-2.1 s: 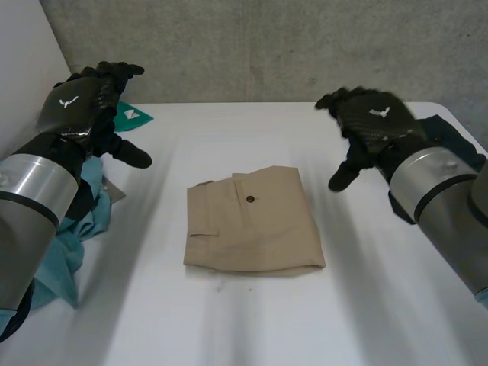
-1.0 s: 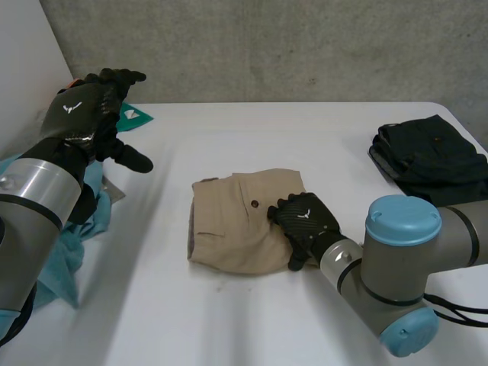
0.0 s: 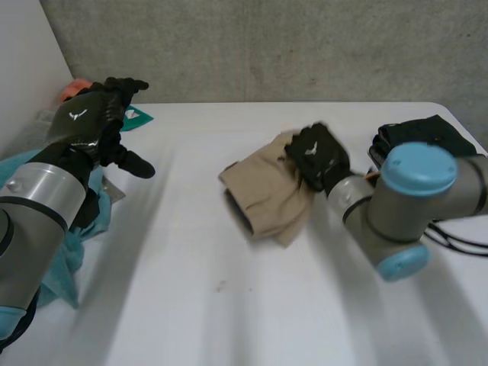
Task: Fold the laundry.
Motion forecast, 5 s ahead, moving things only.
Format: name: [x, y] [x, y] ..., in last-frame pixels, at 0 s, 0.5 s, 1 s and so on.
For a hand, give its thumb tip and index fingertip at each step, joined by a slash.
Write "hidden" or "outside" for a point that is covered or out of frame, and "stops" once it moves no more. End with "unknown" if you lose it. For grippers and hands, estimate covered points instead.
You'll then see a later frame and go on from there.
folded khaki shorts: [273, 187] [422, 108] [451, 138] [455, 141] [453, 146] [450, 150] stops
left robot hand: [152, 173]/[146, 85] [151, 174]/[145, 88] [151, 176]/[145, 89] [150, 174]/[144, 87] [151, 177]/[146, 91] [152, 179]/[147, 95] [152, 180]/[147, 95] [152, 180]/[147, 95] [131, 179]/[127, 96] [78, 179]/[76, 99] [35, 228]/[48, 183]
right robot hand: [307, 184]/[288, 151] [464, 108]/[448, 73] [480, 156]/[467, 135] outside outside [412, 180]/[406, 138] [432, 162]/[427, 113] [453, 153]/[449, 101] [413, 178]/[402, 116] [294, 258]/[266, 181] [279, 282]/[244, 205]

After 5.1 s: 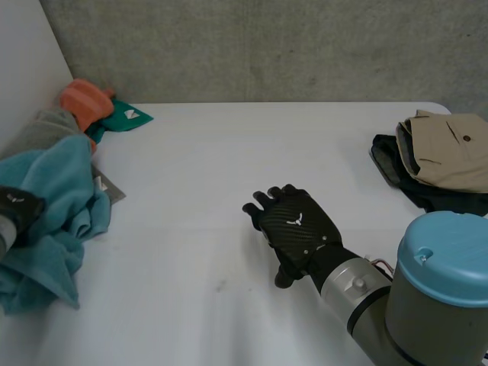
teal towel: [46, 224] [187, 217] [200, 235] [197, 232] [212, 210] [227, 188] [236, 199] [243, 231] [250, 225] [256, 209] [261, 197]
left robot hand: [27, 240]/[44, 204] [235, 209]/[255, 145] [138, 185]/[152, 103] [124, 185]/[142, 128] [138, 187]/[156, 133] [152, 189]/[170, 139] [152, 184]/[169, 135] [144, 174]/[157, 125] [148, 178]/[163, 126] [157, 185]/[174, 130] [167, 185]/[186, 130]
right robot hand: [281, 284]/[246, 207] [338, 221]/[319, 146] [335, 225]/[310, 151] [252, 243]/[227, 183] [269, 163]/[236, 119] [287, 82]/[244, 55] [324, 68]/[286, 27] [374, 99]/[351, 25] [360, 115]/[341, 47] [330, 126]/[312, 76] [313, 148]/[291, 103]

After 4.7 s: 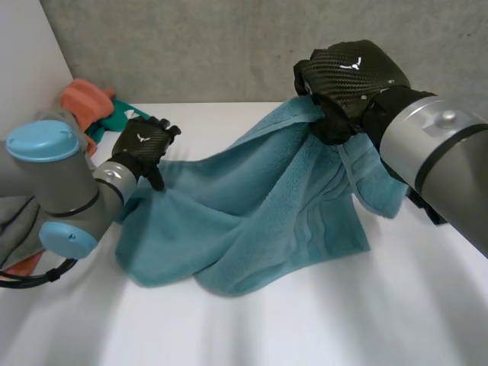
teal towel: [259, 202] [252, 168] [231, 95] [210, 23] [246, 144] [259, 181] [258, 179] [258, 179] [253, 179] [263, 174] [271, 175]
left robot hand: [160, 188]/[178, 131] outside outside outside [159, 231]/[178, 188] [142, 218]/[159, 176] [117, 200]/[129, 159] [117, 201]/[129, 159] [120, 206]/[133, 164] [127, 227]/[138, 183] [150, 246]/[166, 187]
right robot hand: [318, 131]/[300, 88] outside outside outside [348, 238]/[336, 183] [367, 241]/[359, 190] [378, 259]/[356, 209] [374, 251]/[358, 211] [392, 194]/[380, 165] [441, 165]/[434, 141] [455, 137]/[454, 111]

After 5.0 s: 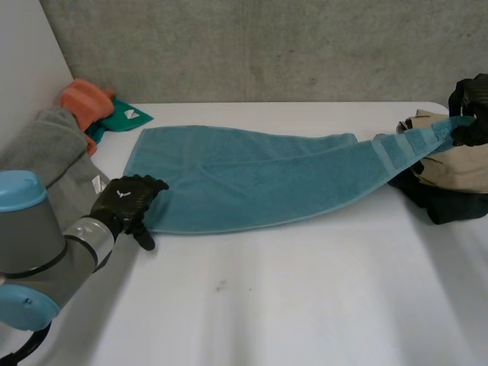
teal towel: [271, 175] [271, 175] [273, 176] [277, 172] [269, 222] [267, 123] [260, 110] [255, 196] [265, 230] [269, 214] [268, 206]
left robot hand: [150, 246]/[166, 187] [121, 237]/[138, 188] [133, 231]/[148, 186] [105, 175]/[113, 141] [75, 226]/[97, 189] [65, 87]/[76, 68] [85, 96]/[90, 73] [70, 226]/[86, 192] [71, 232]/[90, 200] [105, 185]/[116, 158] [110, 170]/[117, 126]
right robot hand: [455, 137]/[454, 111] [454, 139]/[451, 112] [447, 148]/[446, 124] [457, 148]/[452, 125] [477, 237]/[454, 211] outside [409, 162]/[399, 126] [447, 230]/[421, 196] [462, 249]/[429, 215] [430, 198]/[411, 169] [423, 182]/[405, 134]

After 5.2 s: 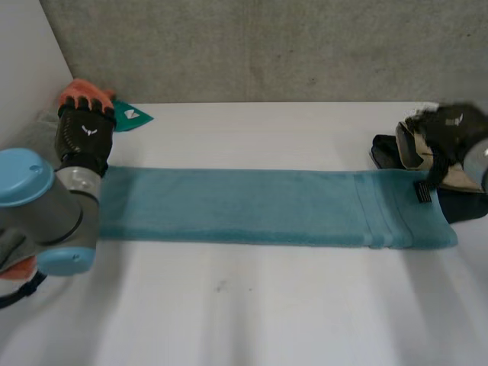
teal towel: [268, 207] [268, 207] [268, 207] [358, 239] [335, 238] [312, 237] [292, 235] [283, 234] [276, 233] [272, 235] [270, 235]
left robot hand: [104, 169]/[111, 111] [106, 213]/[114, 150] [108, 215]/[115, 151] [105, 213]/[113, 147] [140, 212]/[153, 146] [174, 212]/[194, 144] [197, 210]/[221, 141] [171, 202]/[192, 132] [177, 207]/[198, 136] [231, 234]/[256, 161] [234, 254]/[259, 188]
right robot hand: [429, 185]/[407, 123] [432, 248]/[414, 200] [447, 241]/[433, 213] outside outside outside [352, 256]/[327, 193] [326, 227]/[301, 179] [315, 220]/[292, 175] [326, 247]/[309, 185] [318, 253]/[296, 191]

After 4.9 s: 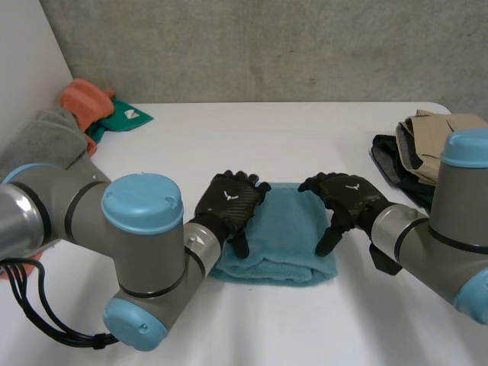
teal towel: [271, 235] [267, 236] [267, 236] [267, 236] [258, 237] [259, 236] [260, 236] [262, 233] [268, 222] [337, 155] [433, 82]
left robot hand: [242, 254]/[267, 186] [201, 253]/[228, 194] [204, 230]/[230, 162] [233, 258]/[249, 192] [202, 253]/[219, 187] [191, 235]/[203, 162] [182, 255]/[194, 183] [181, 257]/[194, 185] [180, 259]/[193, 188] [176, 261]/[188, 191] [174, 263]/[185, 193]
right robot hand: [321, 252]/[300, 188] [305, 261]/[278, 204] [314, 252]/[290, 191] [315, 257]/[294, 194] [298, 271]/[278, 210] [304, 281]/[281, 213] [287, 291]/[264, 227] [289, 278]/[269, 226] [291, 255]/[268, 213] [358, 176]/[338, 135] [461, 90]/[448, 46]

